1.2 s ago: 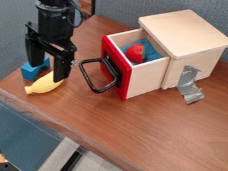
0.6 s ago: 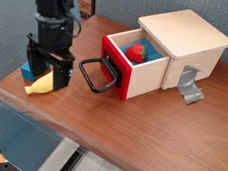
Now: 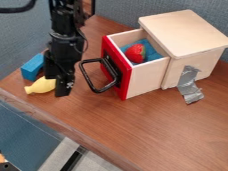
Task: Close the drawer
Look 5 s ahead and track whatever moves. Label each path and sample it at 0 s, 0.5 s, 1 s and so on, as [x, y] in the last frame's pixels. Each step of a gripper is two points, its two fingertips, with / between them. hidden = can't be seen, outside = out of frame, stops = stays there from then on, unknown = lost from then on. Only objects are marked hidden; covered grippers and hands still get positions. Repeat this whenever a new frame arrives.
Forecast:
wooden drawer with red front and black handle: [134, 62] [134, 62] [134, 62] [135, 62] [137, 62] [139, 61] [145, 59] [150, 57] [157, 56] [163, 54] [167, 53]
black robot gripper: [51, 78]/[62, 96] [55, 82]/[66, 101] [59, 87]/[70, 107] [65, 88]/[75, 107] [71, 87]/[82, 105] [77, 86]/[89, 103] [84, 83]/[95, 100] [89, 80]/[100, 95] [94, 75]/[105, 89] [99, 70]/[110, 83] [104, 68]/[115, 81]

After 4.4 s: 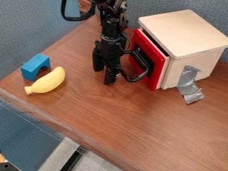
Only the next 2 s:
wooden drawer with red front and black handle: [162, 54] [166, 53] [169, 52] stops
black robot gripper: [98, 70]/[109, 84] [103, 69]/[114, 82] [106, 70]/[118, 83] [106, 75]/[119, 89] [106, 79]/[119, 92]

